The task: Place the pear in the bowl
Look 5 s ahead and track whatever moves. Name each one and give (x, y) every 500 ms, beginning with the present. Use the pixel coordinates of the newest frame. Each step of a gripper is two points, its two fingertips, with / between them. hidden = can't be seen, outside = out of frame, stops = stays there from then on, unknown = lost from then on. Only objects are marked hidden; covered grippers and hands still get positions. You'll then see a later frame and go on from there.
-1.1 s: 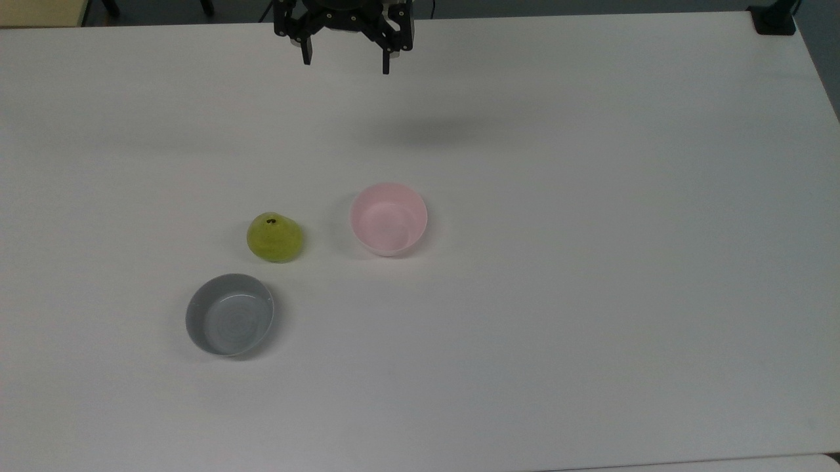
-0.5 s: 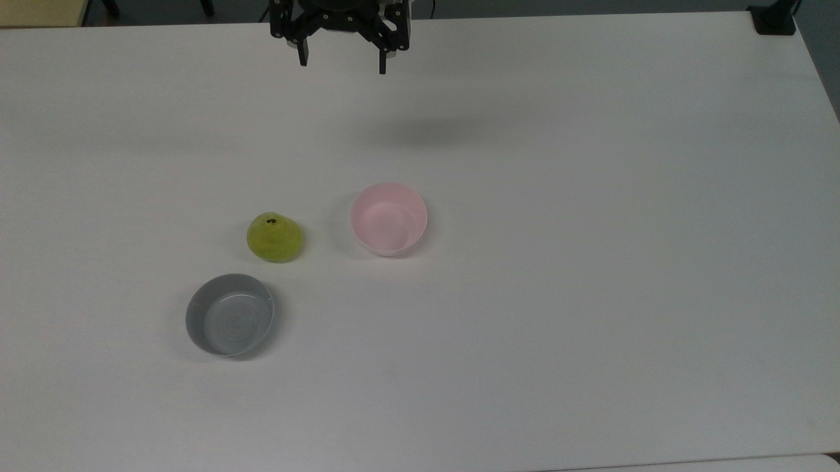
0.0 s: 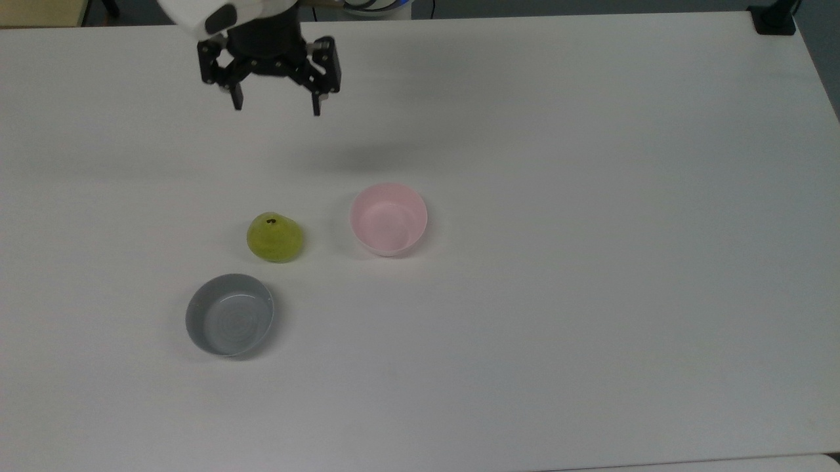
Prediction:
green pear: (276, 237) (276, 237) (276, 237) (274, 238) (269, 231) (305, 187) (381, 193) (386, 215) stops
black robot gripper: (238, 109)/(316, 114) (219, 173)/(291, 178) (235, 224)/(301, 227) (244, 237)/(302, 240) (238, 230)/(299, 234) (274, 187)/(337, 191) (351, 192)/(411, 196) (356, 212)/(416, 215) (353, 209)/(418, 214) (336, 149)/(407, 156) (295, 68)/(373, 77)

